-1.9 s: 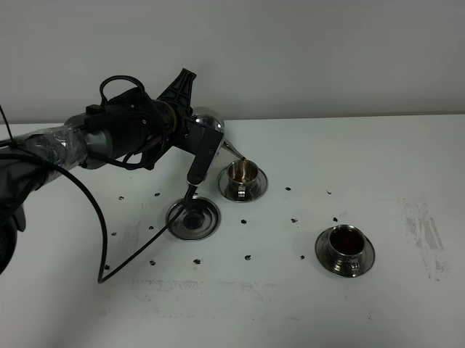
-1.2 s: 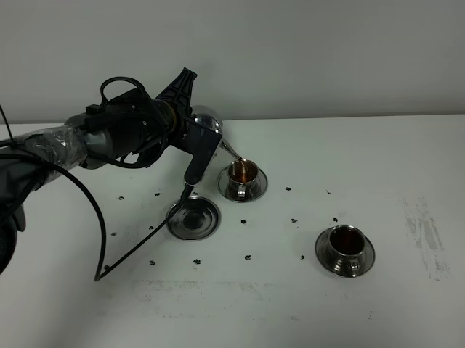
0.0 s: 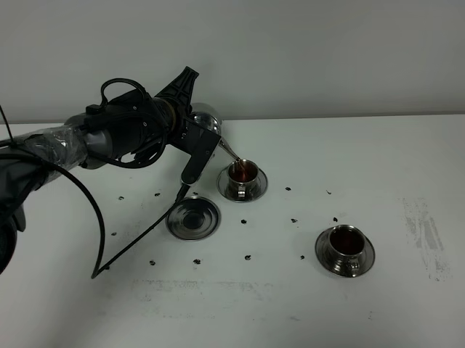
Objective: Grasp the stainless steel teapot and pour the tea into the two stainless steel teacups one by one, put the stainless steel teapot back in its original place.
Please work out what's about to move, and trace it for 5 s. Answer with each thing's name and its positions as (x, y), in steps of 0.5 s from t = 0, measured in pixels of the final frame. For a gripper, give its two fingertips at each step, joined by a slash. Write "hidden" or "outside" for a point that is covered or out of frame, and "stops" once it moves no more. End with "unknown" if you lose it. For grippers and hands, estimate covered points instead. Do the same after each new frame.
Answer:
stainless steel teapot: (201, 128) (201, 126) (202, 127) (203, 127) (203, 126) (206, 132) (190, 133) (174, 136) (168, 153) (166, 148) (170, 159)
black robot gripper: (182, 115)/(186, 120) (182, 113)/(187, 119) (184, 113)/(188, 119) (185, 113)/(189, 119) (185, 112)/(190, 118) (184, 121)/(188, 126) (166, 129)/(171, 134) (147, 140)/(153, 145) (140, 170)/(147, 175) (136, 169)/(144, 174) (140, 182)/(148, 188)

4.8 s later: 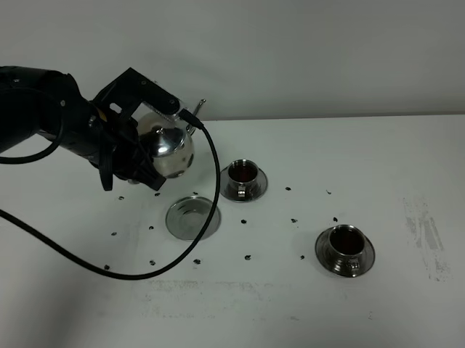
stainless steel teapot: (164, 144) (182, 189) (184, 204) (188, 201) (189, 201) (189, 201) (190, 202) stops
black robot gripper: (134, 168)/(142, 174) (154, 210)/(162, 215) (157, 221)/(165, 226) (162, 219)/(170, 224) (163, 218)/(171, 223) (164, 219)/(172, 224) (165, 219)/(173, 224) (164, 220)/(172, 225) (164, 221)/(172, 226) (162, 220)/(174, 227) (158, 210)/(177, 219)

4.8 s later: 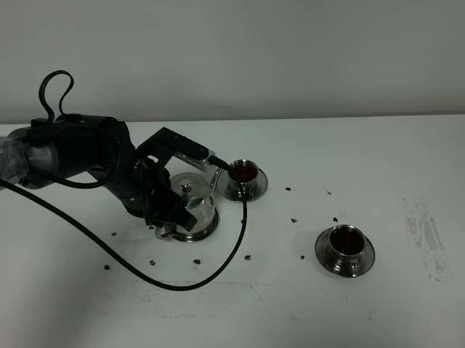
black robot gripper: (160, 217)/(177, 227) (154, 198)/(177, 206) (96, 197)/(118, 210) outside outside outside outside outside outside outside outside

